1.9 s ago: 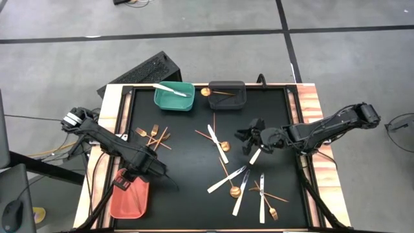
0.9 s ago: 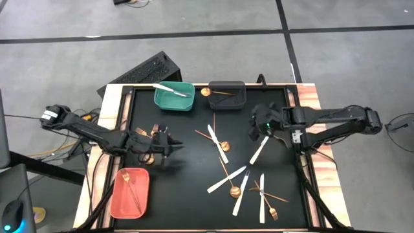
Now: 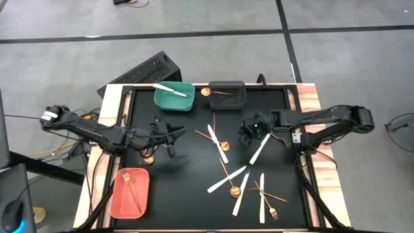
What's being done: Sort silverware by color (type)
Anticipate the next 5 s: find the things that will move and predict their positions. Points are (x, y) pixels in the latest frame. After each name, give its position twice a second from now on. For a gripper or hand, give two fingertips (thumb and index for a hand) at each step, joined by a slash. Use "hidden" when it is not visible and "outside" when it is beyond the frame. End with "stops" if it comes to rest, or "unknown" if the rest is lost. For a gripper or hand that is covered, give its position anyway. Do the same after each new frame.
copper fork: (272, 135) (272, 135) (272, 135) (272, 135) (272, 135) (272, 135) (272, 135) (272, 137) (265, 130) (250, 126) (225, 140)
left gripper: (185, 131)/(184, 127) (181, 132)/(180, 127) (168, 139)/(164, 132) (164, 144)/(161, 136) (162, 148)/(159, 139) (162, 149)/(159, 140) (162, 149)/(159, 140) (162, 149)/(159, 140) (167, 147)/(166, 138) (180, 142)/(180, 132) (197, 142)/(195, 133)
right gripper: (239, 137)/(241, 130) (224, 143)/(226, 136) (221, 149)/(224, 141) (241, 144)/(246, 137) (261, 140)/(267, 133) (264, 139)/(269, 133) (267, 138)/(271, 132) (268, 138)/(271, 134) (262, 129)/(264, 128) (245, 126)/(246, 123) (219, 140)/(220, 138)

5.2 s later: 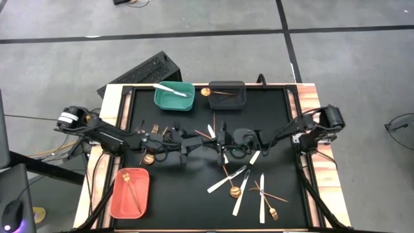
copper fork: (214, 144) (209, 143) (176, 157) (151, 174) (135, 191) (139, 194) stops
left gripper: (202, 145)/(201, 136) (204, 143)/(204, 140) (175, 157)/(176, 156) (151, 173)/(153, 171) (137, 187)/(140, 184) (139, 184)/(147, 177) (152, 168)/(154, 159) (164, 151)/(161, 141) (163, 147)/(158, 137) (157, 146)/(151, 138) (156, 146)/(150, 138)
right gripper: (210, 144)/(210, 142) (205, 145)/(205, 141) (200, 142)/(201, 136) (198, 139)/(199, 132) (199, 138)/(201, 131) (202, 141)/(203, 134) (215, 143)/(216, 137) (228, 146)/(229, 139) (232, 155)/(233, 148) (237, 160)/(236, 152) (245, 164)/(242, 157)

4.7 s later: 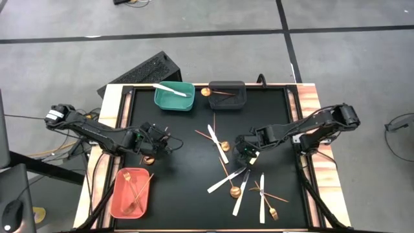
white-handled knife: (227, 179) (227, 179) (227, 179) (227, 179) (225, 174) (213, 153) (212, 153) (209, 153) (201, 145) (188, 124) (176, 104)
left gripper: (156, 146)/(150, 138) (156, 146)/(150, 138) (157, 160)/(158, 150) (163, 168)/(164, 157) (171, 164)/(173, 153) (192, 155)/(189, 146) (198, 155)/(197, 150) (201, 154)/(201, 151) (195, 145)/(195, 142) (184, 124)/(184, 122) (173, 104)/(173, 101)
right gripper: (239, 161)/(237, 153) (250, 168)/(246, 161) (243, 174)/(239, 167) (236, 179)/(232, 172) (229, 172)/(228, 170) (212, 155)/(212, 152) (211, 155)/(211, 152) (210, 156)/(210, 151) (209, 157)/(211, 147) (211, 154)/(214, 145) (212, 151)/(217, 143)

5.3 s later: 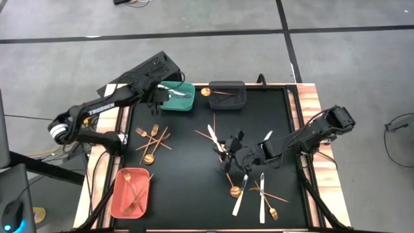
copper spoon: (213, 140) (213, 140) (213, 140) (213, 140) (214, 140) (215, 140) (218, 118) (226, 91) (226, 95) stops
left gripper: (166, 92)/(166, 89) (165, 95)/(165, 90) (164, 107)/(163, 100) (168, 129)/(166, 120) (177, 138)/(174, 129) (181, 143)/(179, 134) (181, 144)/(179, 134) (181, 144)/(178, 135) (181, 144)/(177, 135) (177, 143)/(174, 134) (169, 146)/(165, 138)
right gripper: (213, 149)/(219, 141) (225, 149)/(229, 141) (233, 150)/(234, 141) (229, 150)/(229, 141) (221, 147)/(222, 140) (219, 144)/(221, 142) (224, 121)/(226, 118) (230, 94)/(232, 91) (229, 98)/(231, 95) (231, 108)/(233, 101) (227, 121)/(228, 114)

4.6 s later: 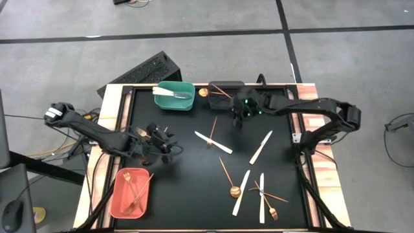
copper spoon: (156, 146) (156, 146) (156, 146) (156, 146) (156, 146) (166, 140) (182, 133) (191, 133) (197, 131) stops
left gripper: (176, 143)/(173, 134) (167, 147)/(163, 139) (158, 151)/(152, 144) (157, 152)/(151, 148) (155, 151)/(152, 149) (164, 144)/(162, 142) (178, 136)/(177, 133) (188, 134)/(187, 132) (192, 133)/(192, 130) stops
right gripper: (232, 110)/(234, 103) (225, 123)/(227, 117) (219, 137)/(220, 131) (220, 133)/(221, 127) (220, 131)/(222, 125) (222, 132)/(223, 126) (223, 133)/(224, 127) (215, 140)/(216, 133) (211, 137)/(211, 129) (211, 134)/(211, 126) (211, 134)/(211, 129)

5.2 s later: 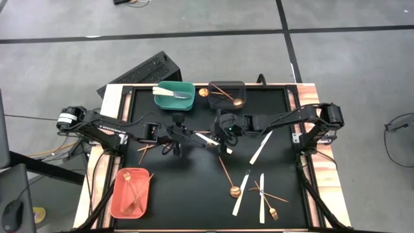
copper spoon: (197, 132) (204, 108) (215, 90) (220, 93) (226, 96) stops
left gripper: (193, 134)/(193, 130) (187, 131)/(188, 120) (175, 137)/(175, 127) (174, 140)/(174, 129) (174, 142)/(173, 132) (183, 139)/(183, 130) (194, 136)/(194, 128) (199, 138)/(200, 132) (200, 137)/(200, 130) (198, 133)/(197, 125) (191, 131)/(189, 122)
right gripper: (212, 133)/(212, 131) (219, 113)/(219, 111) (231, 96)/(232, 94) (232, 98)/(233, 94) (233, 101)/(235, 93) (227, 115)/(228, 108) (223, 130)/(224, 125) (235, 139)/(237, 134) (251, 149)/(251, 143) (259, 153)/(254, 147) (260, 155)/(254, 151)
human hand: outside outside outside outside outside outside (370, 33)/(364, 36) (354, 71)/(349, 74) (390, 157)/(384, 161) outside outside

